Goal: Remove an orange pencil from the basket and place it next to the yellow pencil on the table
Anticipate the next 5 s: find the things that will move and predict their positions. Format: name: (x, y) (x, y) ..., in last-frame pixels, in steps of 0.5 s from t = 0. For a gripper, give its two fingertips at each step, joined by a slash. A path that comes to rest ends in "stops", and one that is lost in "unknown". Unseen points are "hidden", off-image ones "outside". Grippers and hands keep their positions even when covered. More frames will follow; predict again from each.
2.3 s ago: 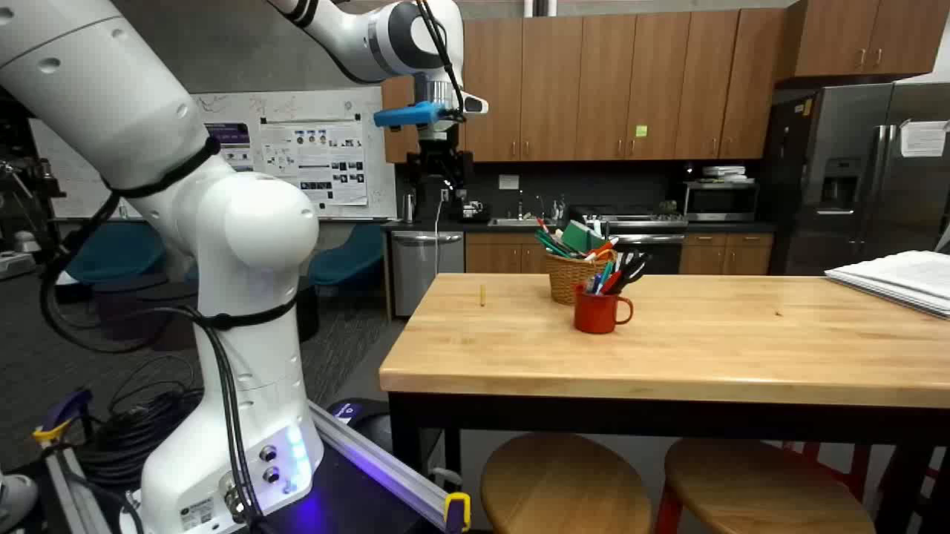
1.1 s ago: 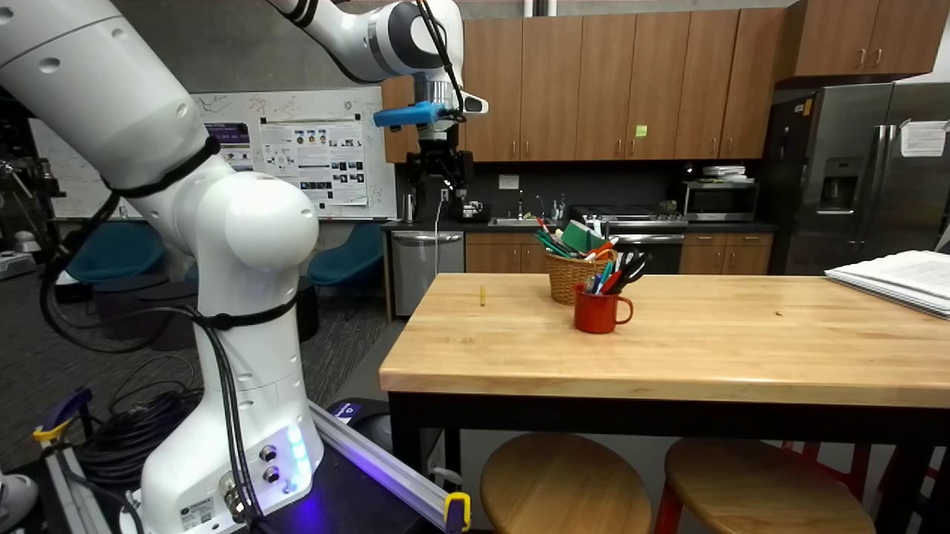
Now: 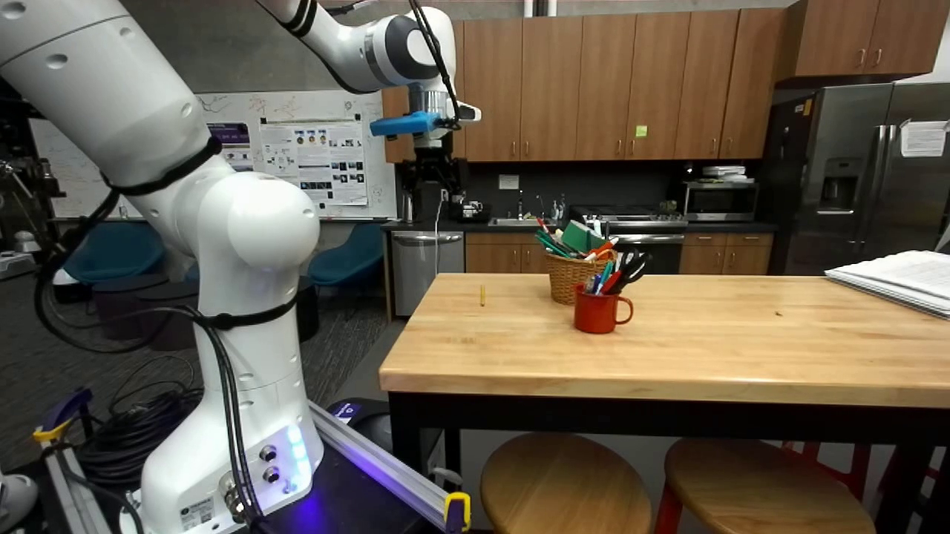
orange pencil: (554, 242) (554, 242) (554, 242) (554, 242) (554, 242) (554, 242) (554, 242) (552, 242) (554, 239) (554, 232) (543, 218)
gripper: (453, 217)/(419, 215) (461, 228)/(431, 226) (493, 219)/(464, 220) (516, 213)/(488, 217) (536, 207)/(509, 214) (541, 214)/(515, 221) (545, 219)/(520, 226) (543, 226)/(528, 229) (543, 225)/(539, 226) (546, 214)/(543, 214) (533, 196)/(530, 197)

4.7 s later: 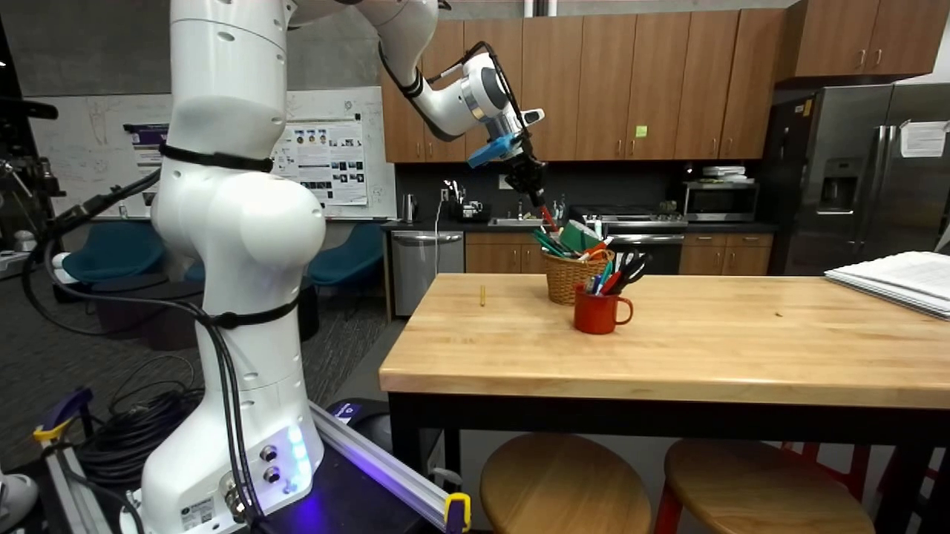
orange pencil: (552, 227) (535, 210) (514, 206) (495, 225) (477, 243) (464, 263) (463, 277) (465, 281) (468, 286) (475, 300) (477, 306)
gripper: (542, 206)/(539, 206) (523, 190)/(520, 191) (502, 187)/(499, 188) (480, 199)/(477, 200) (462, 221)/(459, 221) (455, 239)/(451, 239) (454, 254)/(450, 255) (457, 255)/(454, 256) (459, 255)/(455, 256) (462, 257)/(452, 260) (456, 263)/(454, 263)

